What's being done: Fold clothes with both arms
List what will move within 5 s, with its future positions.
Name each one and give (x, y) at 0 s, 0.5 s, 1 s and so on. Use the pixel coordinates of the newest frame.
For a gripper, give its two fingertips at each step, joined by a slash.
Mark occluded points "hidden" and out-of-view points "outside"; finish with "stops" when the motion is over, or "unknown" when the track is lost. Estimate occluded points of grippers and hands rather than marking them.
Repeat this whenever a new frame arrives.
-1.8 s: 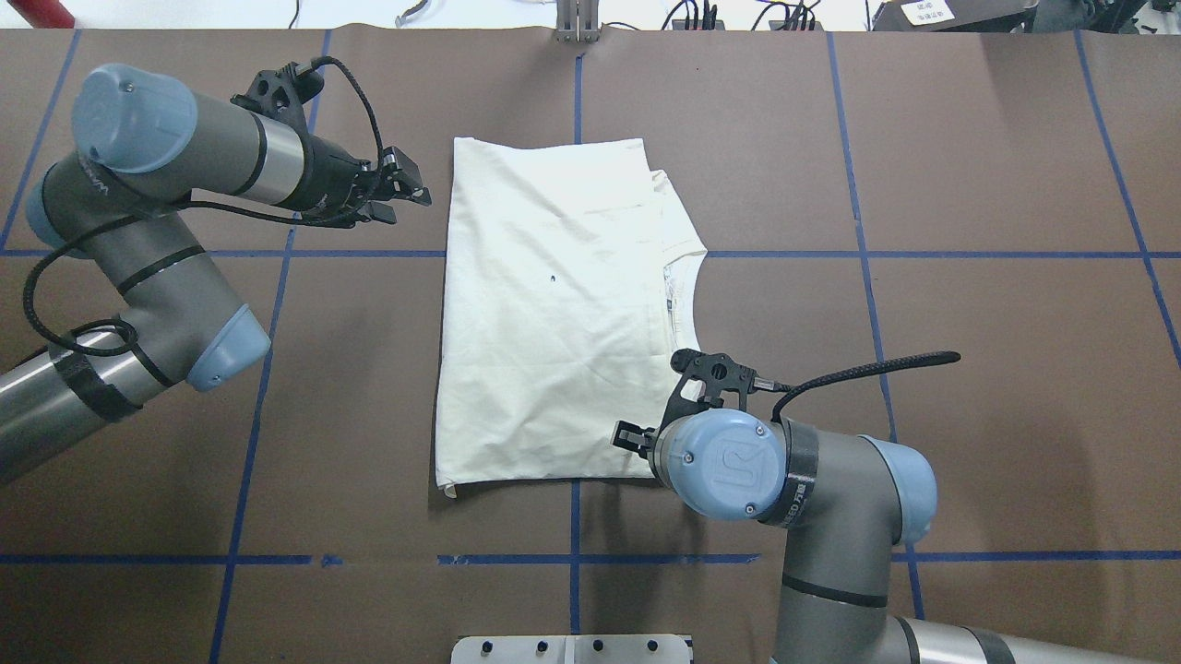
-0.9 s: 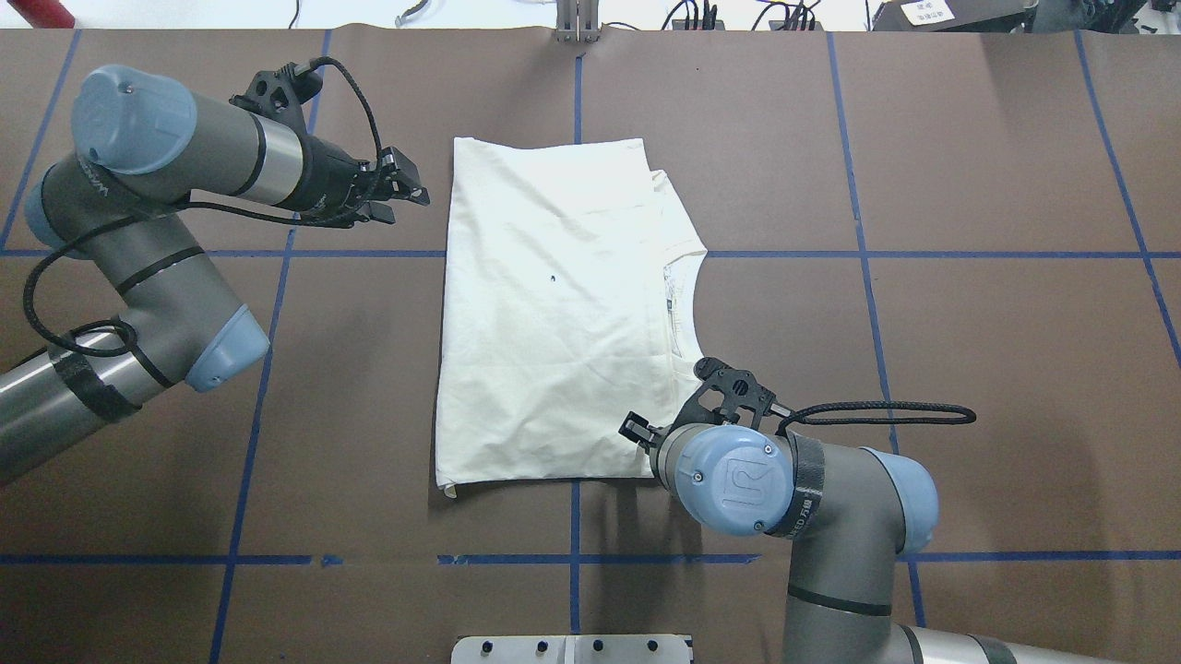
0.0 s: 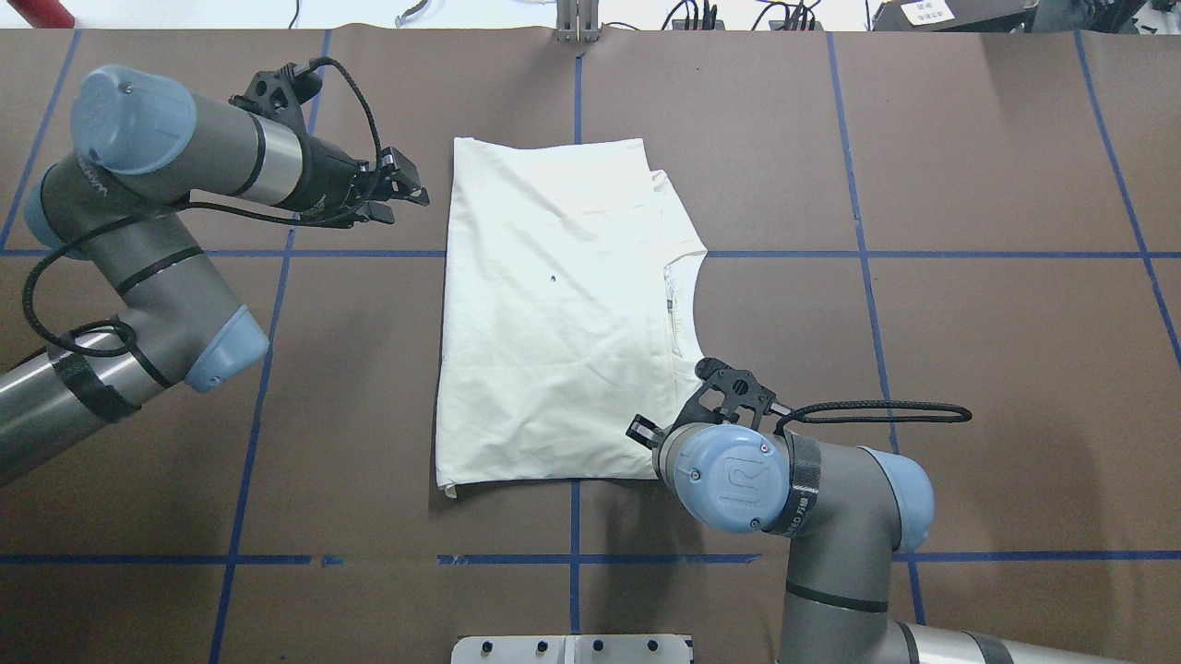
white t-shirt: (563, 314) (563, 315) (563, 315) (563, 315) (563, 315) (563, 315) (564, 320) (568, 352) (570, 387) (570, 376) (572, 354)
robot's left gripper: (395, 216)/(427, 199) (404, 247)/(434, 227) (425, 383)/(459, 360) (418, 451)/(454, 429) (427, 479)/(461, 459) (438, 480)/(456, 470) (438, 472)/(441, 471) (450, 492)/(453, 490) (456, 523)/(459, 521) (452, 426)/(456, 423) (442, 338)/(445, 336)
robot's right gripper: (667, 447)/(670, 449) (658, 443)/(661, 445) (661, 444)/(664, 446) (662, 444)/(665, 446) (662, 445)/(665, 447) (663, 446)/(665, 447) (670, 448)/(673, 450) (663, 474)/(666, 476) (672, 501)/(675, 504) (673, 400)/(675, 402) (674, 331)/(676, 333)

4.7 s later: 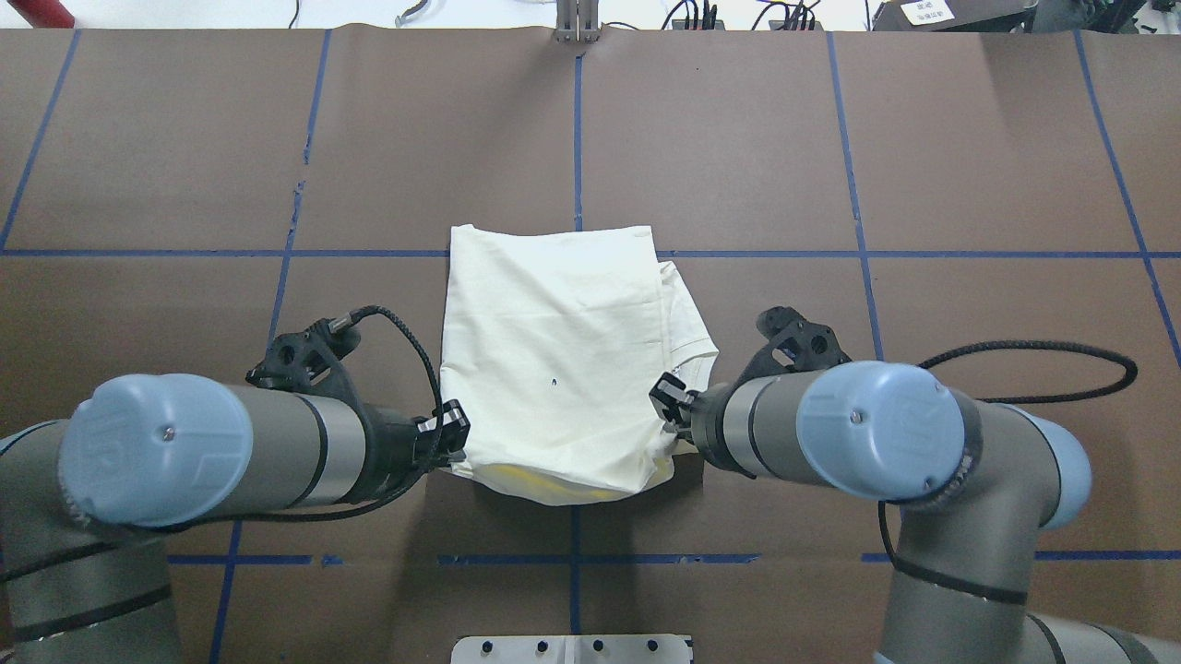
white t-shirt: (570, 367) (573, 347) (576, 326) stops
robot's left gripper: (448, 387)/(451, 385) (444, 324)/(448, 322) (455, 297)/(459, 295) (454, 283)/(458, 281) (460, 269)/(463, 267) (465, 254)/(471, 251) (421, 267)/(441, 258) (429, 274)/(429, 274) (459, 308)/(459, 308) (476, 361)/(476, 361) (466, 412)/(466, 412)
robot's right gripper: (676, 369)/(679, 372) (675, 318)/(677, 321) (666, 298)/(668, 300) (667, 288)/(670, 290) (663, 276)/(666, 278) stops

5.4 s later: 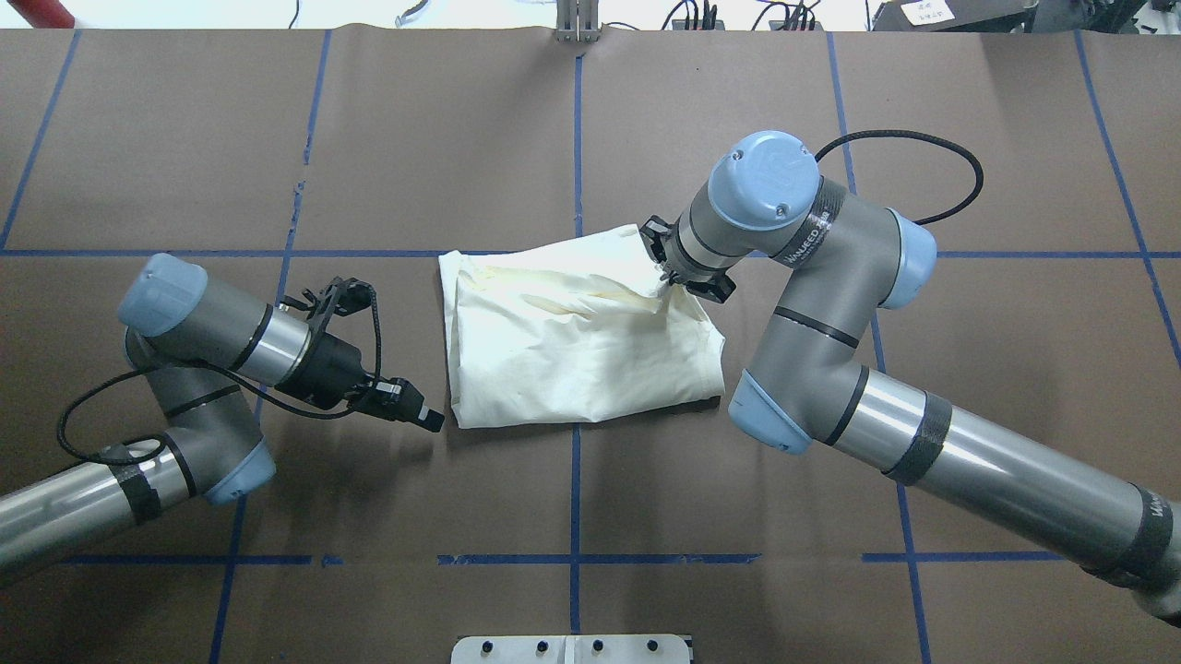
robot's left gripper: (444, 425)/(444, 425) (455, 369)/(455, 369) (510, 335)/(511, 335) (522, 364)/(522, 364) (483, 367)/(483, 367) (457, 366)/(457, 366) (429, 341)/(429, 341) (438, 317)/(438, 317) (457, 301)/(458, 301) (458, 288)/(459, 287) (445, 254)/(445, 254)
robot's right gripper: (668, 278)/(670, 280) (667, 278)/(670, 280) (667, 279)/(669, 281) (669, 280)/(671, 282) (669, 281)/(671, 283) (668, 280)/(670, 282) (667, 280)/(669, 282) (658, 272)/(676, 287) (651, 234)/(702, 277) (631, 298)/(671, 329) (634, 365)/(637, 366)

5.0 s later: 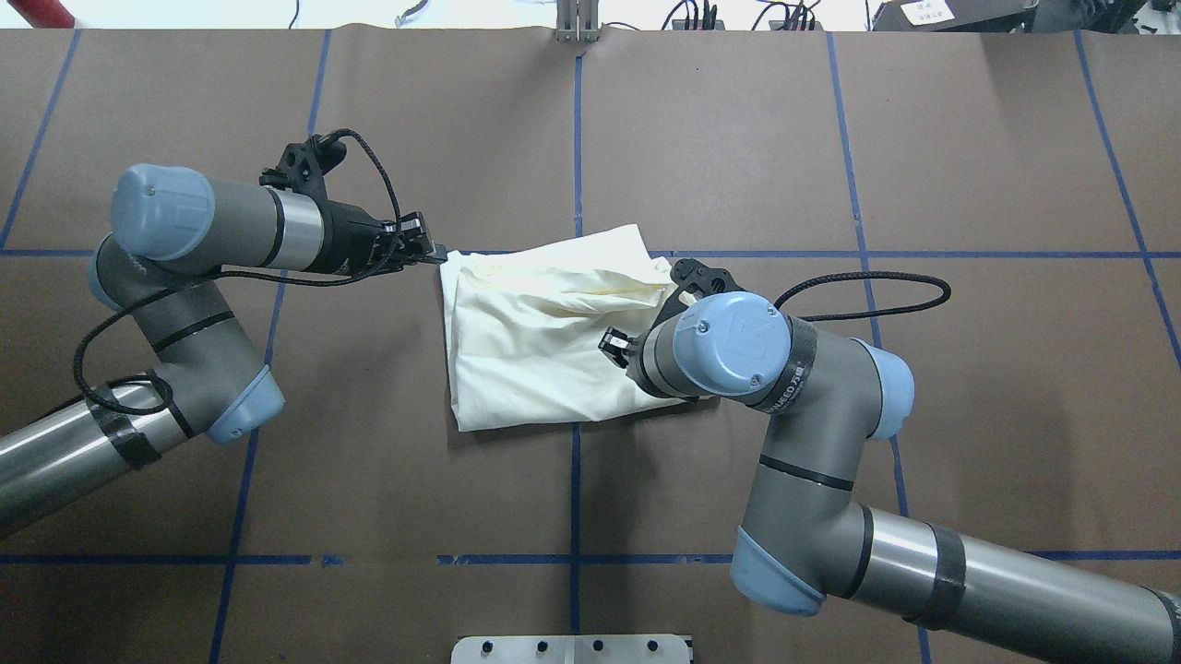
robot's left gripper: (445, 256)/(445, 256) (444, 248)/(444, 248) (445, 246)/(446, 246) (536, 273)/(536, 273) (622, 320)/(622, 320) (615, 304)/(615, 304) (576, 202)/(576, 202) (510, 192)/(510, 192) (320, 194)/(320, 194) outside outside
robot's right gripper: (632, 367)/(636, 370) (644, 305)/(644, 305) (708, 221)/(708, 221) (774, 201)/(774, 201) (805, 214)/(805, 214) (805, 218)/(805, 218) (804, 221)/(804, 221) (818, 224)/(818, 224) (964, 218)/(964, 218) (1163, 207)/(1163, 207) outside

